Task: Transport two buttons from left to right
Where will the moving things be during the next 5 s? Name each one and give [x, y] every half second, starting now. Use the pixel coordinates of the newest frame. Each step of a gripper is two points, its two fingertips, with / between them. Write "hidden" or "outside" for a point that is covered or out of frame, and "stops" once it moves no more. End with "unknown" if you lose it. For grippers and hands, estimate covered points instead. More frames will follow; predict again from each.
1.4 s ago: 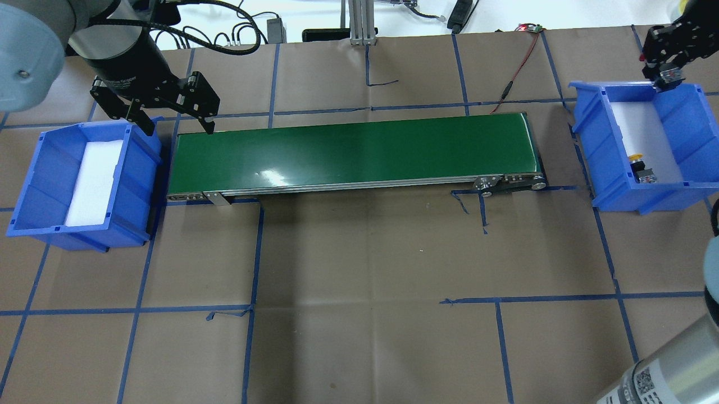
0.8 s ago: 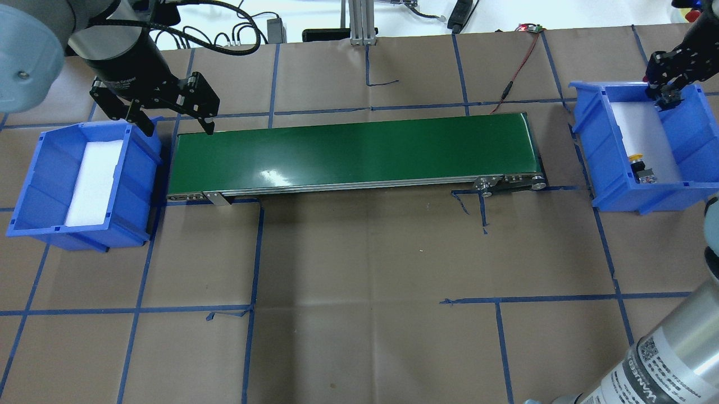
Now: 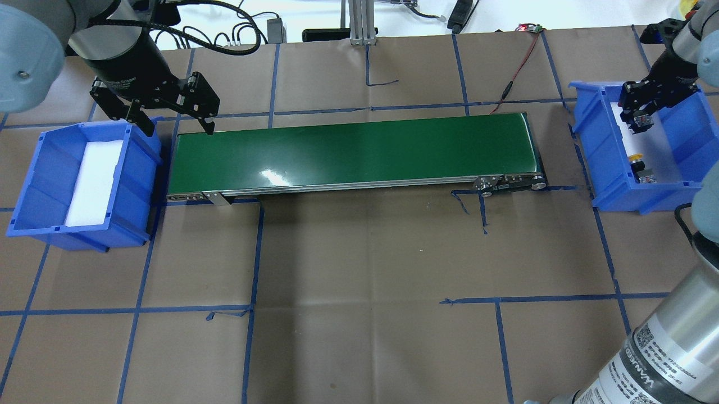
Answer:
robot's right gripper: [626, 116]/[644, 116] [619, 126]/[636, 126] [614, 120]/[645, 119] [618, 111]/[658, 109] [640, 87]/[686, 84] [585, 72]/[637, 66] [502, 98]/[558, 100] [491, 118]/[550, 122] [493, 123]/[553, 126] stops

